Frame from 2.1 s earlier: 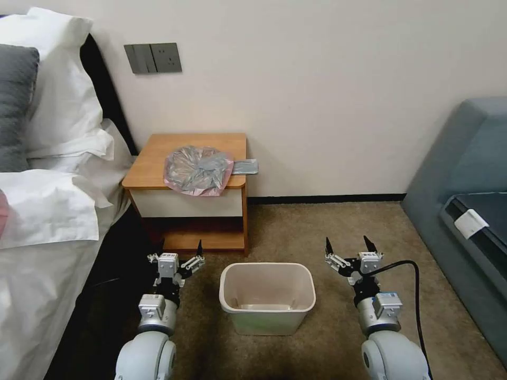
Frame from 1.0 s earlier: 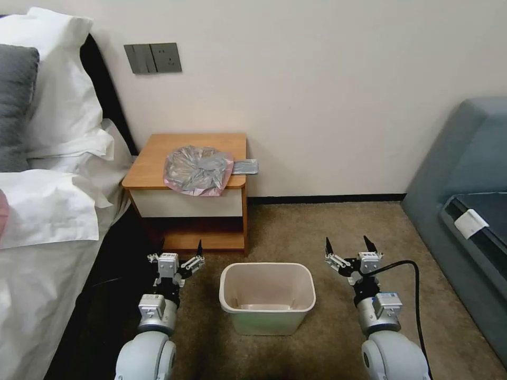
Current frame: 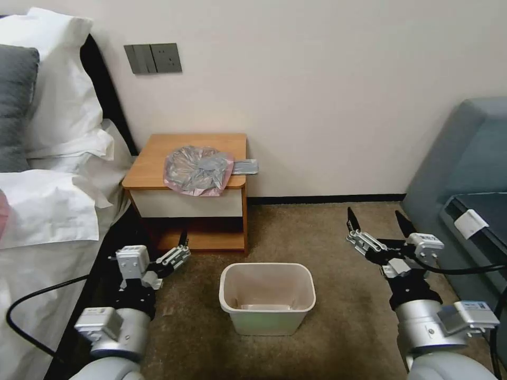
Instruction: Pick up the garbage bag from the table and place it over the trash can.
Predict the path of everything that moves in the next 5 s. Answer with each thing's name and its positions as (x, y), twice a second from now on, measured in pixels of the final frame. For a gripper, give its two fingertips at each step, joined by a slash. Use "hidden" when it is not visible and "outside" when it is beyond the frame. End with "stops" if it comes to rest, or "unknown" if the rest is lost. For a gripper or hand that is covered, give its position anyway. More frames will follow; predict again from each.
gray garbage bag with pink trim: (203, 170) (203, 170) (203, 170) (203, 170) (203, 170) (203, 170) (203, 176) (204, 190) (211, 225) (223, 274) (227, 287)
robot's left gripper: (140, 228)/(185, 225) (133, 241)/(179, 237) (128, 244)/(175, 239) (123, 257)/(170, 250) (124, 267)/(170, 258) (122, 268)/(168, 258) (123, 266)/(169, 257) (125, 260)/(172, 253) (123, 246)/(171, 240) (121, 237)/(170, 231) (125, 236)/(173, 230)
robot's right gripper: (396, 214)/(349, 210) (382, 227)/(341, 222) (339, 212)/(318, 198) (290, 194)/(281, 172) (264, 182)/(261, 159) (255, 176)/(251, 160) (250, 167)/(249, 163) (256, 168)/(256, 168) (260, 207)/(260, 207) (268, 251)/(268, 251) (282, 262)/(280, 260)

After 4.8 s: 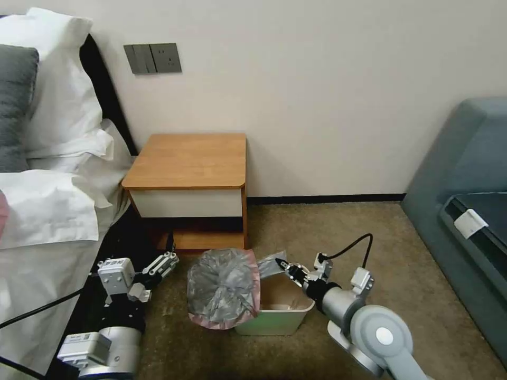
gray garbage bag with pink trim: (227, 287) (228, 285) (231, 283) (233, 285) (233, 285) (233, 286) (235, 287) (240, 288) (245, 289) (248, 287) (249, 286)
robot's left gripper: (123, 236)/(171, 230) (127, 235)/(174, 229) (133, 243)/(178, 238) (164, 256)/(202, 256) (185, 266)/(216, 267) (202, 269)/(227, 271) (200, 272)/(223, 273) (209, 273)/(229, 273) (215, 274)/(234, 274) (217, 276)/(233, 276) (221, 281)/(235, 280)
robot's right gripper: (277, 261)/(277, 261) (291, 274)/(282, 265) (317, 271)/(297, 252) (324, 258)/(302, 241) (330, 258)/(308, 240) (333, 263)/(310, 246) (335, 266)/(311, 249) (337, 266)/(313, 249) (337, 268)/(314, 250) (336, 270)/(313, 252) (337, 272)/(313, 254)

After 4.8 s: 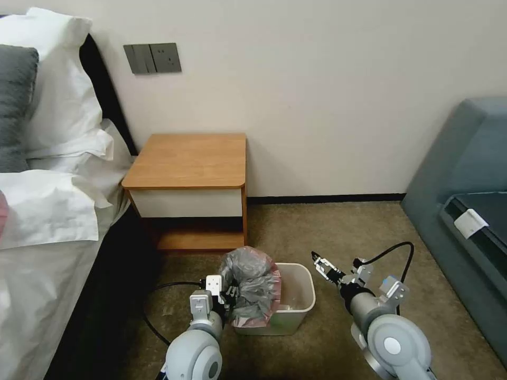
gray garbage bag with pink trim: (250, 287) (248, 286) (244, 279) (241, 269) (240, 268) (241, 266) (242, 264) (243, 264) (244, 264) (241, 260) (234, 254)
pale green trash can: (267, 298) (267, 297) (265, 286) (262, 270) (263, 269) (264, 267) (265, 265) (259, 263) (252, 262) (244, 257) (235, 249)
robot's left gripper: (220, 281)/(235, 280) (223, 283)/(231, 282) (223, 271)/(225, 270) (218, 258)/(221, 258) (218, 256)/(220, 255) (220, 253)/(222, 252) (220, 252)/(222, 252) (217, 253)/(219, 252) (209, 253)/(211, 252) (202, 251)/(205, 251) (191, 245)/(193, 245)
robot's right gripper: (337, 271)/(313, 254) (337, 272)/(314, 254) (322, 250)/(296, 239) (278, 258)/(250, 265) (276, 256)/(247, 259) (274, 254)/(247, 257) (264, 247)/(248, 250) (259, 248)/(257, 249) (269, 239)/(269, 239) (279, 232)/(273, 234) (295, 217)/(274, 220)

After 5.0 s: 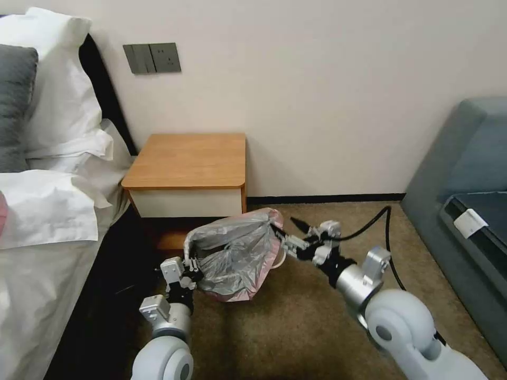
gray garbage bag with pink trim: (234, 254) (233, 252) (233, 249) (233, 247) (237, 246) (234, 244) (230, 241) (230, 240) (231, 239) stops
pale green trash can: (235, 249) (235, 248) (234, 247) (233, 246) (235, 245) (232, 239) (227, 236) (228, 234) (230, 234) stops
robot's left gripper: (191, 245)/(193, 245) (188, 242)/(191, 241) (188, 241)/(190, 240) (189, 240)/(191, 240) (191, 237)/(193, 237) (187, 235)/(189, 234) (187, 240)/(188, 239) (189, 240)/(190, 239) (190, 241)/(192, 240) stops
robot's right gripper: (295, 217)/(274, 220) (289, 218)/(270, 214) (280, 218)/(274, 216) (281, 203)/(281, 203) (286, 204)/(286, 204) (286, 218)/(286, 218) (290, 220)/(286, 218) (290, 221)/(283, 205) (283, 214)/(279, 194) (278, 206)/(277, 200) (281, 204)/(281, 204)

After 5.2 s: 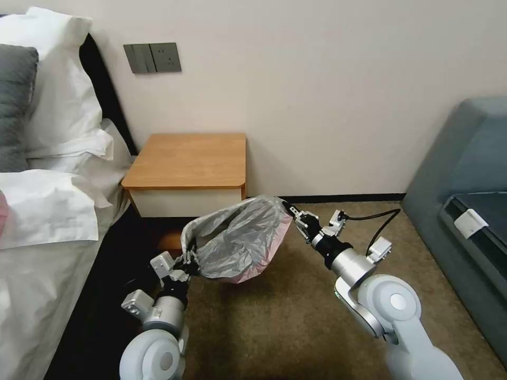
gray garbage bag with pink trim: (235, 239) (236, 233) (239, 233) (238, 236) (234, 237) (231, 245) (231, 242) (234, 242) (241, 244) (246, 245) (248, 246)
pale green trash can: (233, 234) (233, 231) (237, 234) (237, 236) (231, 237) (231, 246) (231, 246) (234, 246) (239, 247) (244, 249) (246, 249)
robot's left gripper: (192, 239)/(194, 238) (192, 237)/(194, 236) (198, 237)/(200, 236) (198, 240)/(200, 239) (191, 241)/(192, 240) (190, 241)/(192, 241) (191, 236)/(193, 236) (192, 233)/(194, 233) (195, 230)/(198, 230) (199, 231)/(201, 230) (200, 230)/(202, 229)
robot's right gripper: (284, 205)/(284, 205) (287, 210)/(287, 210) (285, 213)/(285, 213) (289, 219)/(288, 219) (304, 226)/(291, 224) (282, 202)/(258, 219) (224, 236)/(219, 252) (220, 243)/(220, 243) (225, 241)/(225, 242) (228, 240)/(228, 240) (230, 241)/(230, 241)

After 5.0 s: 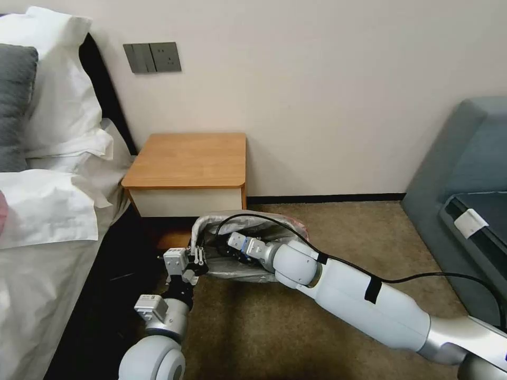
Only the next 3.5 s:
gray garbage bag with pink trim: (248, 246) (242, 249) (248, 277) (253, 297) (254, 301) (253, 294) stops
pale green trash can: (246, 249) (238, 250) (244, 278) (249, 298) stops
robot's left gripper: (200, 230)/(202, 229) (195, 239)/(197, 238) (203, 269)/(205, 268) (207, 289)/(208, 288) (204, 295)/(213, 292) (190, 286)/(218, 281) (165, 256)/(202, 253) (130, 273)/(175, 268)
robot's right gripper: (230, 241)/(230, 241) (227, 241)/(227, 241) (281, 199)/(265, 207) (308, 196)/(273, 210) (305, 200)/(270, 216) (305, 209)/(269, 225) (363, 224)/(325, 234) (391, 263)/(347, 265)

